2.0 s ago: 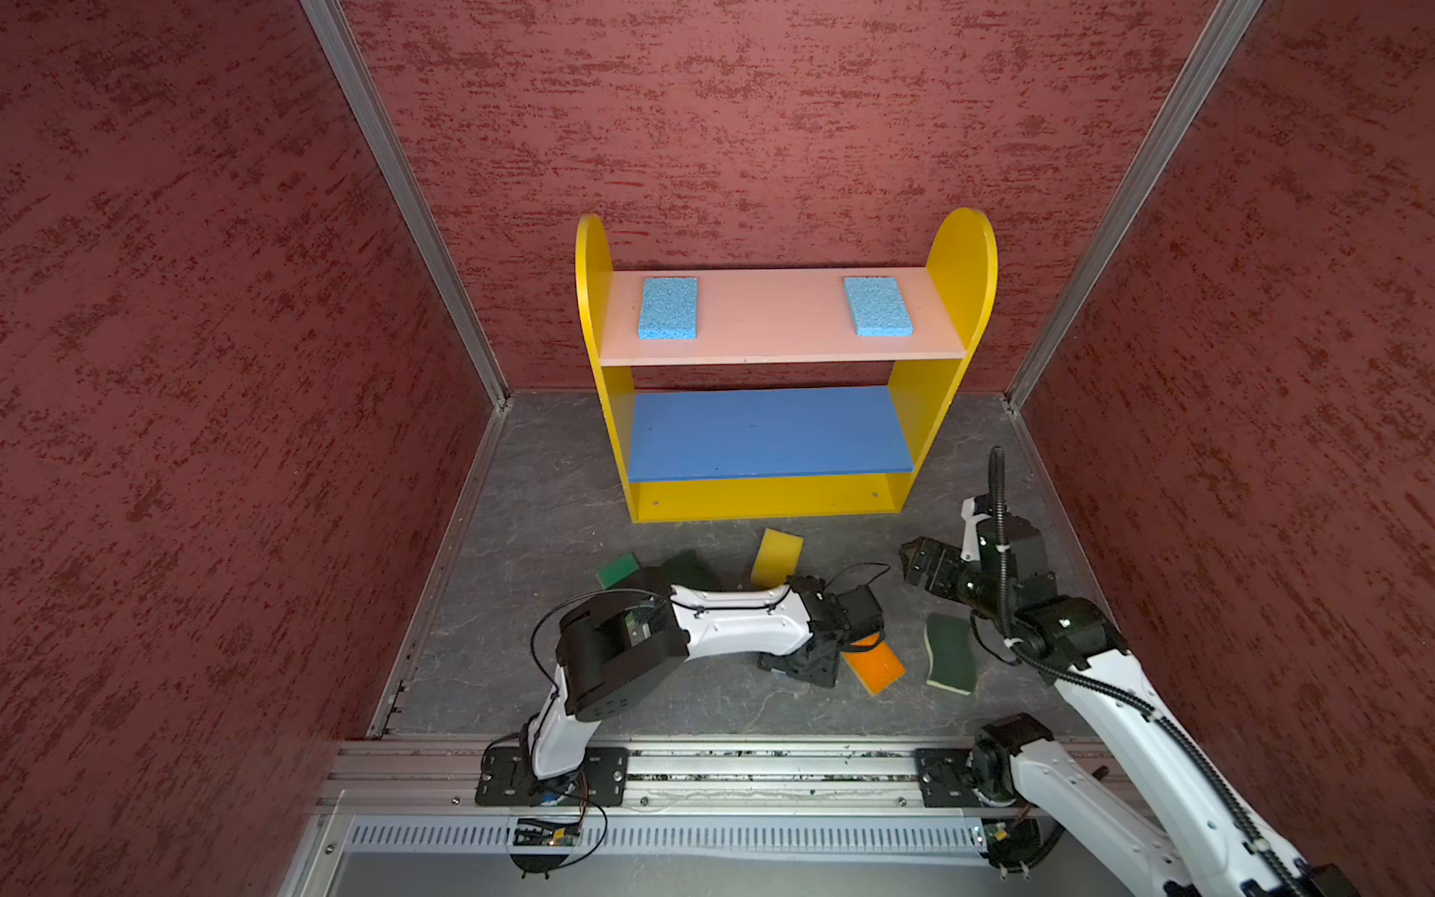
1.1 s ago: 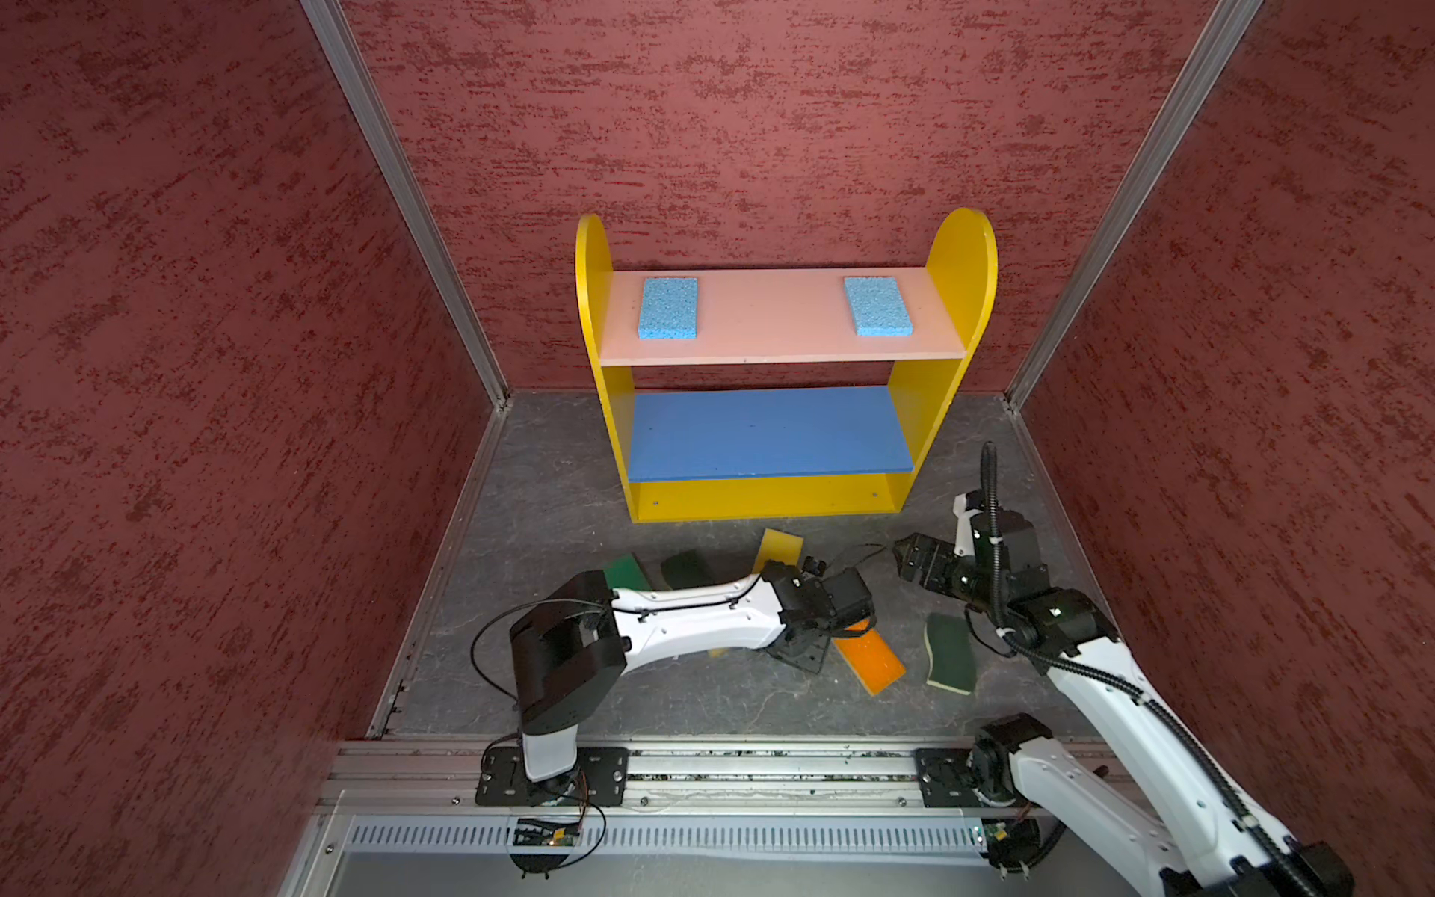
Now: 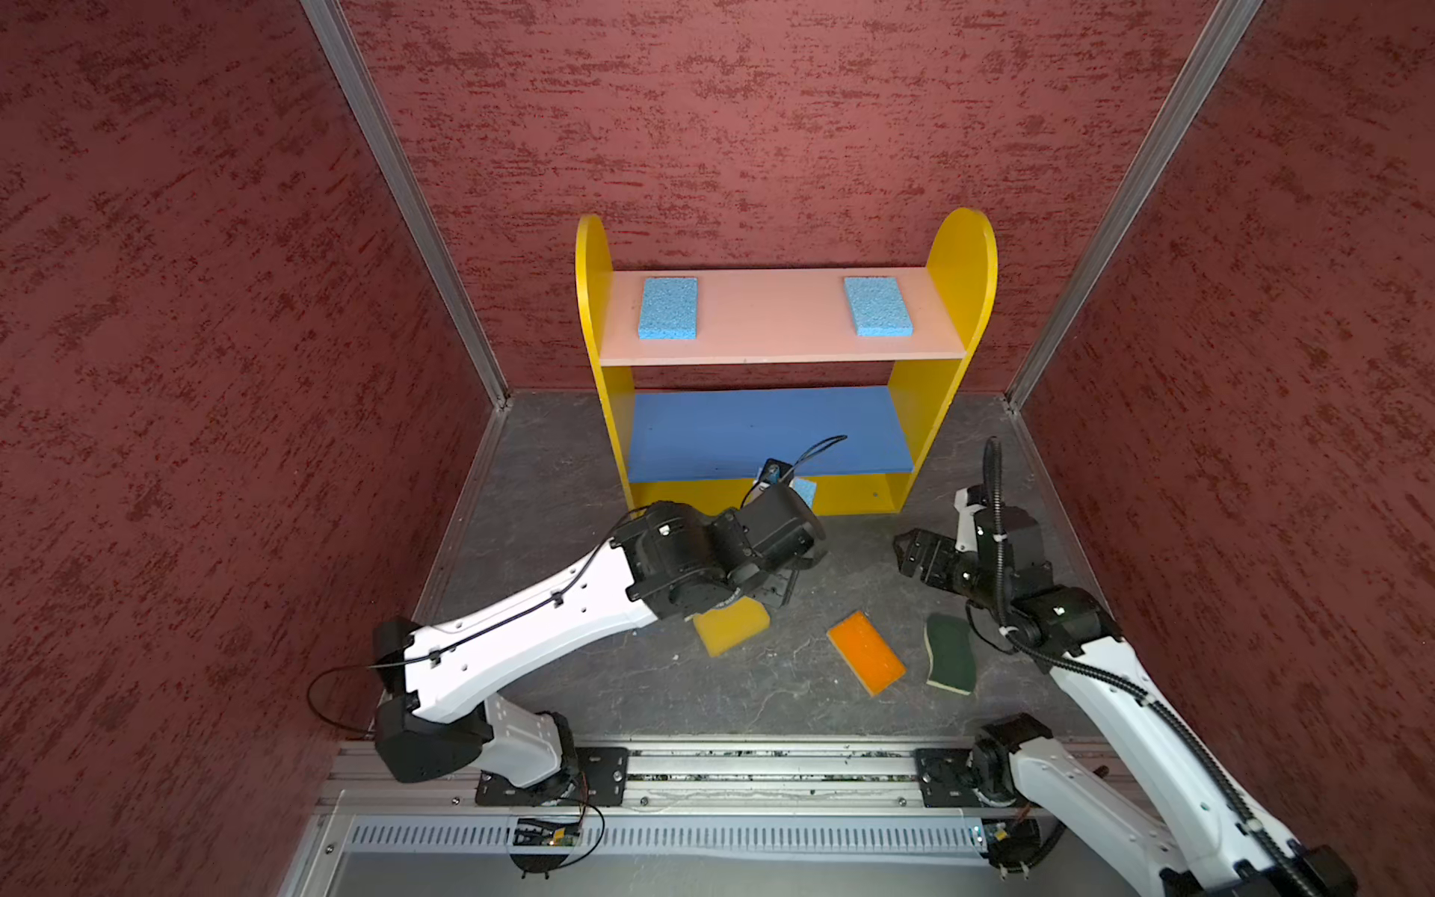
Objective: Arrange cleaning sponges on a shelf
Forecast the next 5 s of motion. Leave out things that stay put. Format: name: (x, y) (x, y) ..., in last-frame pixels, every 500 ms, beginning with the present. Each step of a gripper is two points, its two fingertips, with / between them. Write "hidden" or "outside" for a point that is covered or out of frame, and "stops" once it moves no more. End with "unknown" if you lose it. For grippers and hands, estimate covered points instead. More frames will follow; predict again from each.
light blue sponge: (785, 509) (785, 411) (802, 327) (797, 286) (782, 280) (785, 285) (785, 285) (785, 283) (786, 284) hidden hidden
robot's left gripper: (746, 544)/(788, 561) (744, 443)/(791, 461) (771, 356)/(819, 370) (765, 327)/(813, 333) (766, 328)/(812, 330) (762, 329)/(808, 331) (765, 328)/(811, 330) stops
robot's right gripper: (894, 541)/(945, 555) (895, 533)/(946, 546) (896, 520)/(948, 532) (890, 513)/(943, 522) (886, 515)/(939, 523) (883, 513)/(936, 521) stops

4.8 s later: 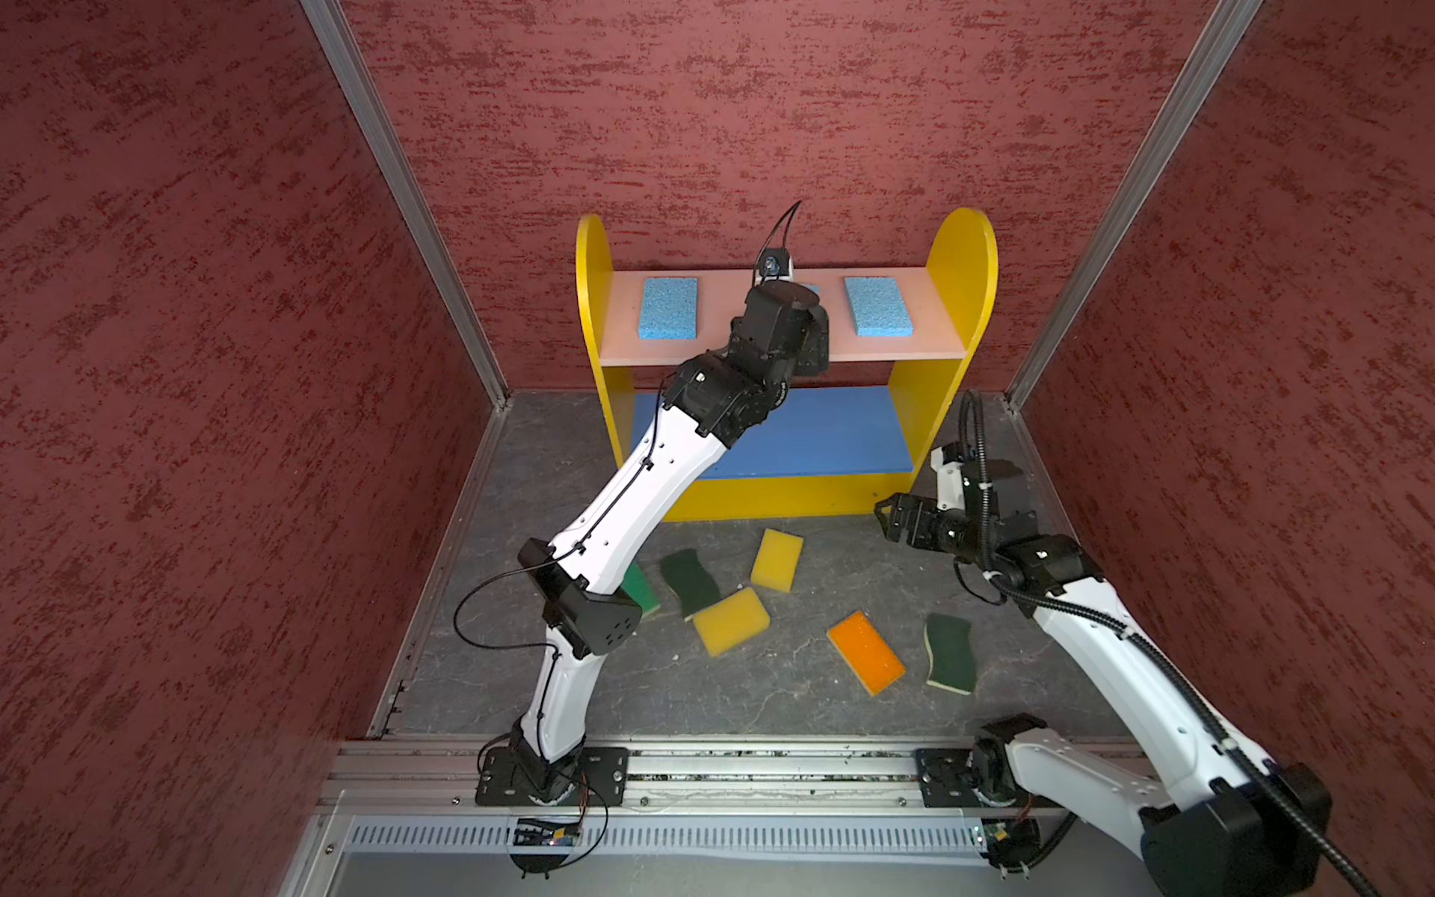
robot's left gripper: (764, 322)/(815, 323) (766, 323)/(820, 321) (764, 326)/(820, 324) (748, 332)/(809, 337) (687, 363)/(748, 371) (626, 386)/(683, 386) (614, 380)/(668, 378) stops
robot's right gripper: (877, 507)/(928, 515) (878, 507)/(928, 515) (878, 501)/(925, 507) (872, 455)/(921, 454) (847, 362)/(875, 361) (803, 339)/(829, 341) (806, 329)/(835, 333) (804, 322)/(834, 327) (800, 314)/(829, 318) stops

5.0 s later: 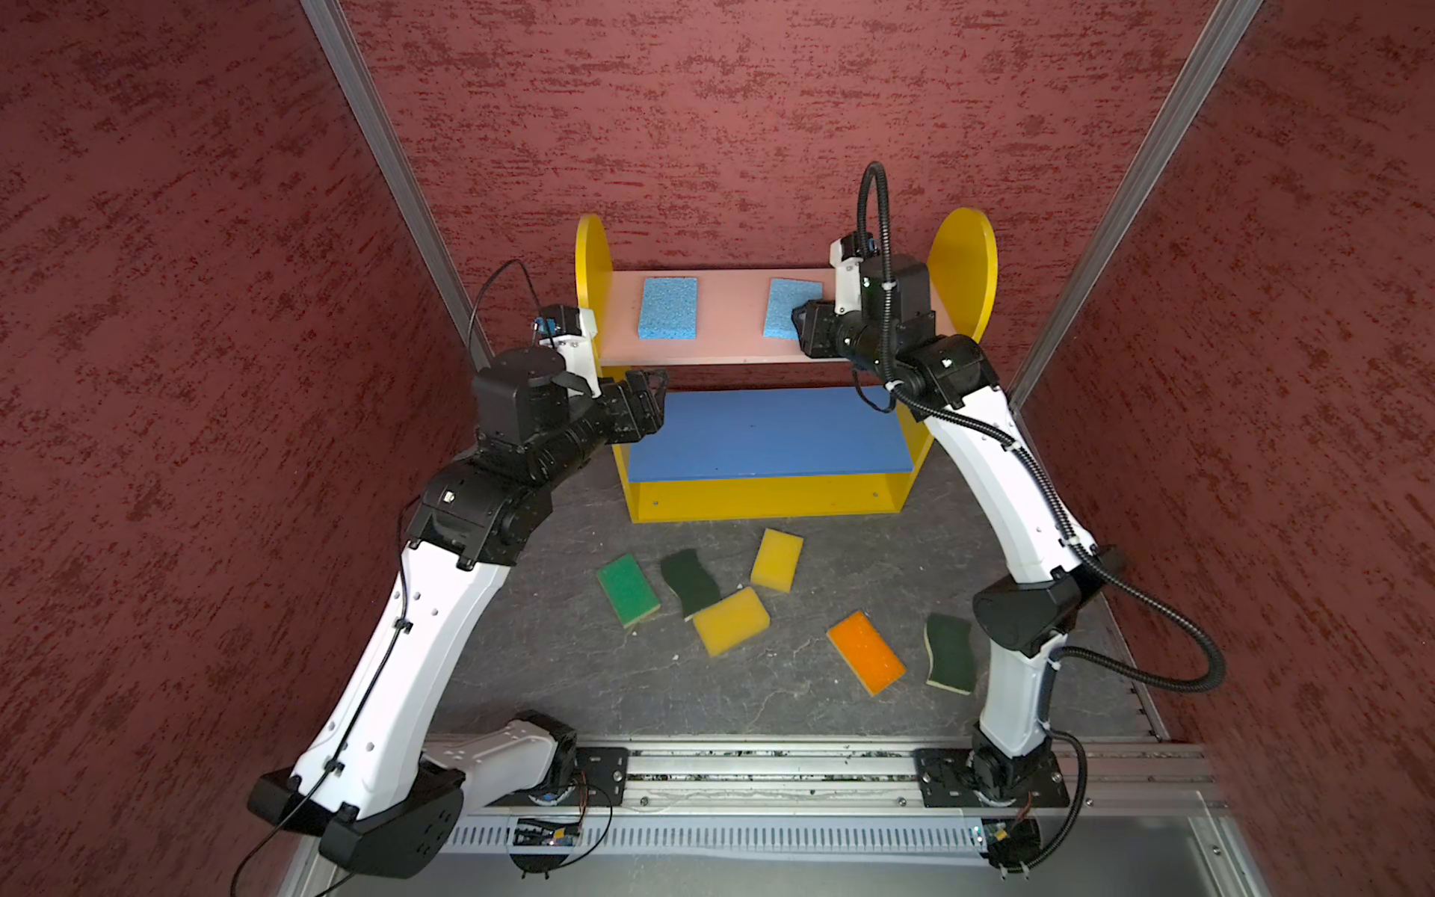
robot's right gripper: (800, 312)/(826, 313) (793, 314)/(818, 313) (793, 315)/(818, 312) (795, 311)/(823, 306) (791, 313)/(822, 306) (801, 339)/(833, 331) (808, 344)/(837, 337) (806, 342)/(830, 337) (811, 336)/(833, 332) stops

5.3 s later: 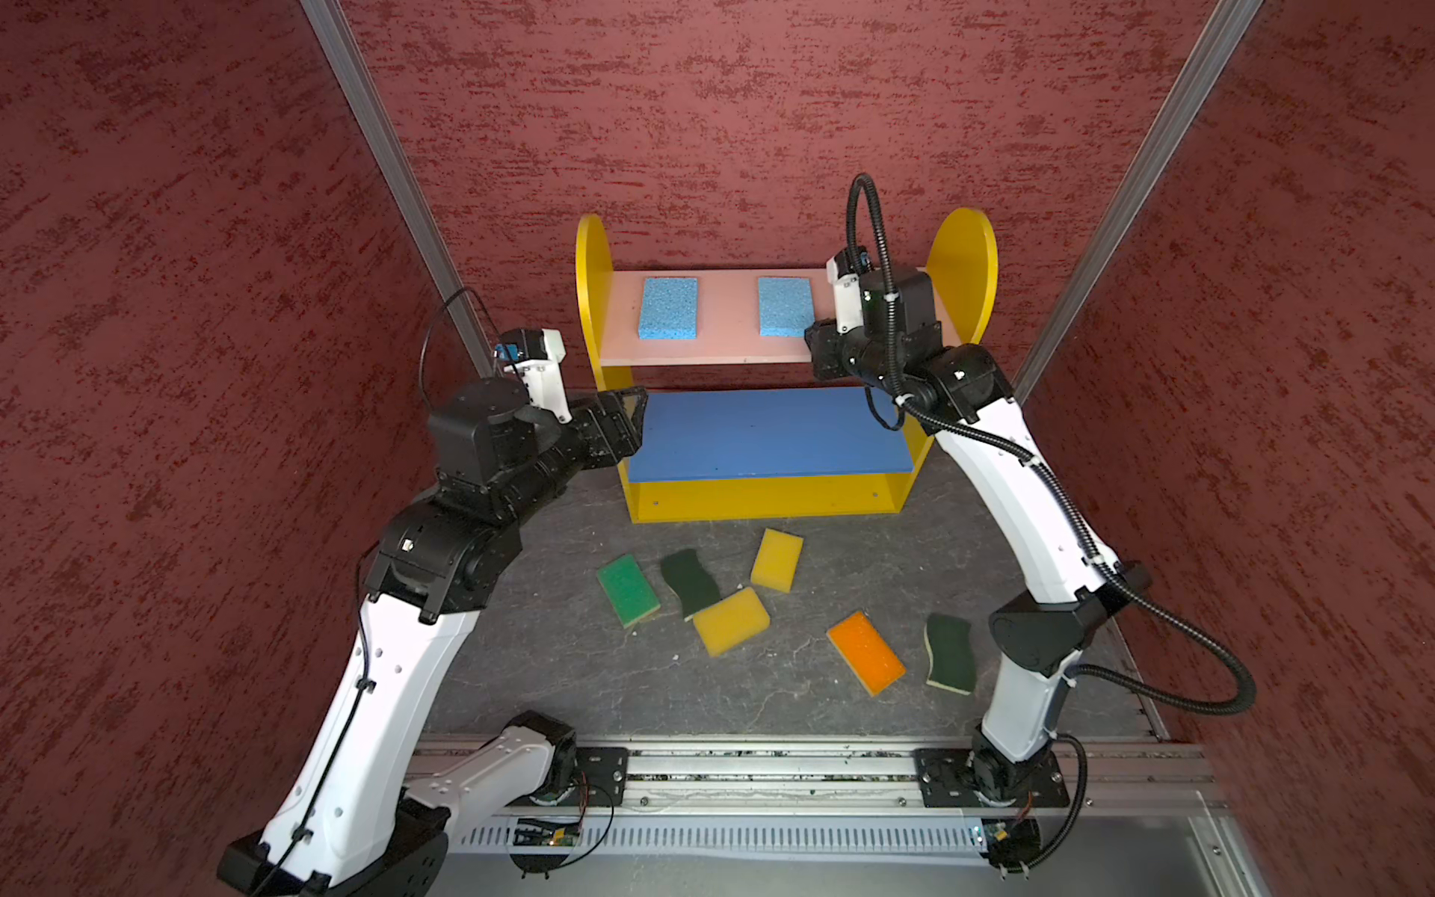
golden yellow sponge: (731, 621) (731, 621) (731, 621) (731, 621) (731, 621) (731, 621) (741, 622) (763, 623) (775, 621) stops
robot's left gripper: (595, 400)/(643, 391) (595, 405)/(644, 395) (607, 469)/(660, 463) (631, 560)/(681, 560) (646, 602)/(695, 597) (673, 616)/(722, 612) (702, 618)/(749, 618) (727, 634)/(773, 641) (747, 638)/(791, 658) (738, 633)/(781, 661) (752, 629)/(793, 660)
robot's right gripper: (813, 332)/(836, 328) (784, 341)/(814, 335) (810, 419)/(849, 410) (840, 528)/(883, 530) (853, 558)/(902, 572) (844, 567)/(891, 584) stops

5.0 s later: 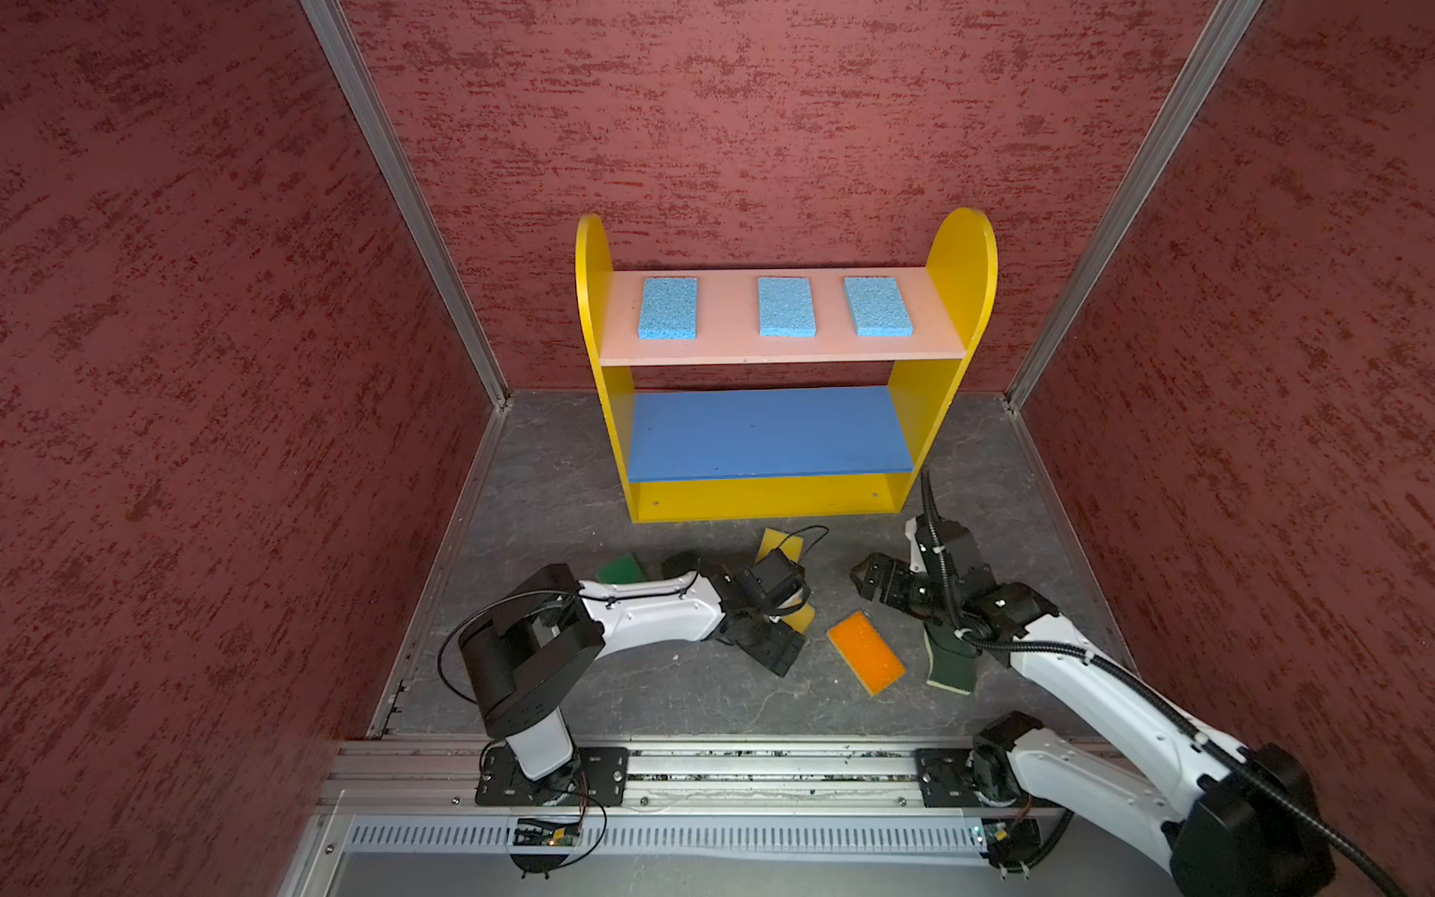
robot's left gripper: (752, 630)/(793, 660) (751, 629)/(790, 657) (749, 635)/(780, 656) (738, 602)/(767, 614) (702, 529)/(732, 531) (668, 492)/(698, 488) (664, 467)/(693, 464) (660, 459)/(690, 457) stops

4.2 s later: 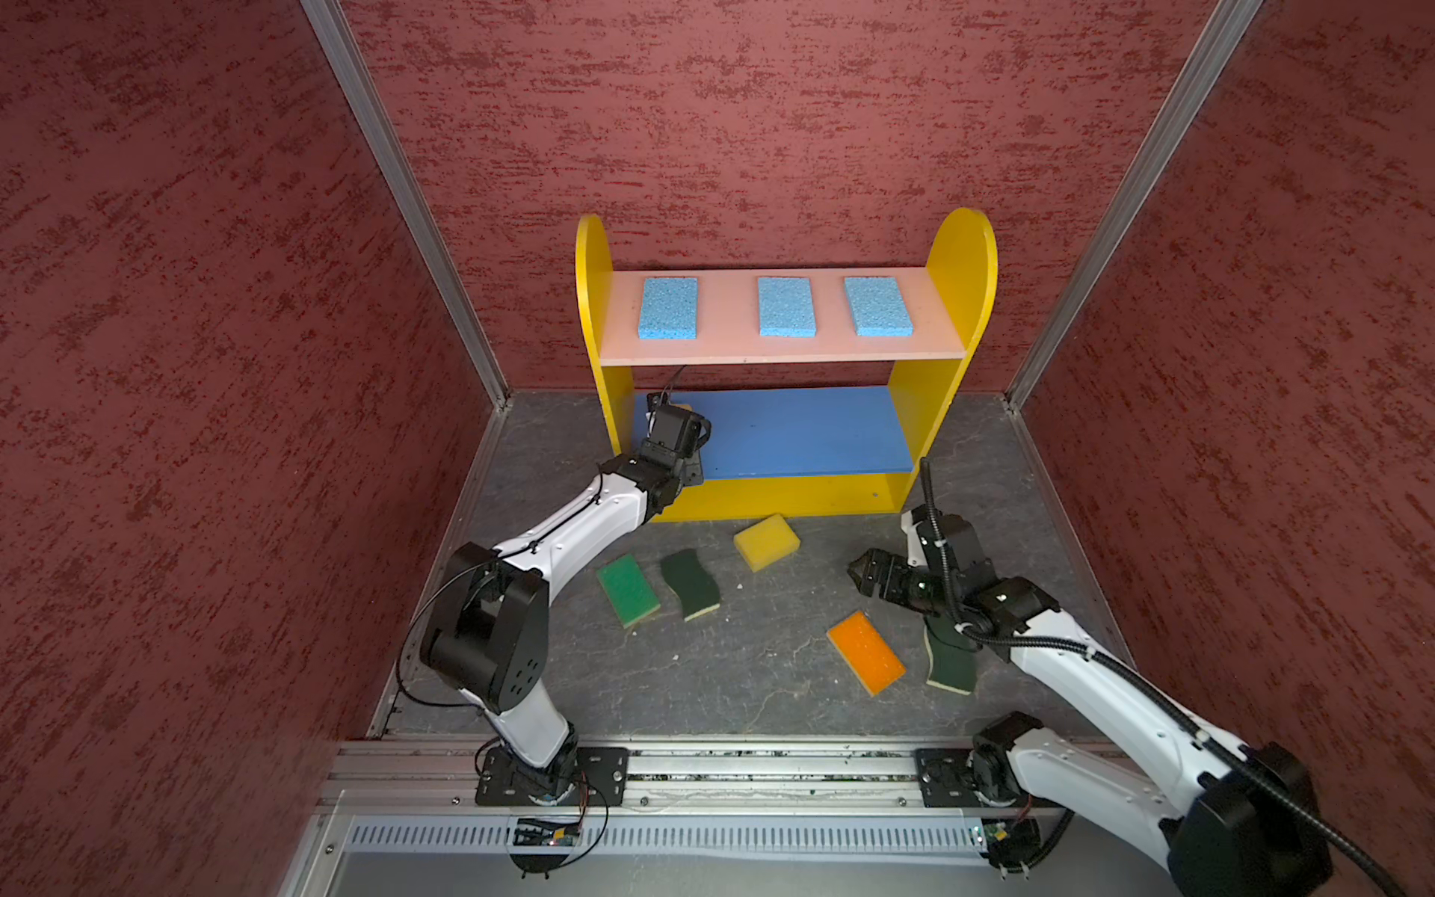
robot's left gripper: (658, 459)/(687, 455) (658, 456)/(688, 452) (655, 451)/(685, 445) (654, 447)/(688, 440) (658, 452)/(699, 449) (646, 455)/(685, 450) (664, 452)/(687, 448) (662, 436)/(684, 432) (652, 431)/(675, 427) stops

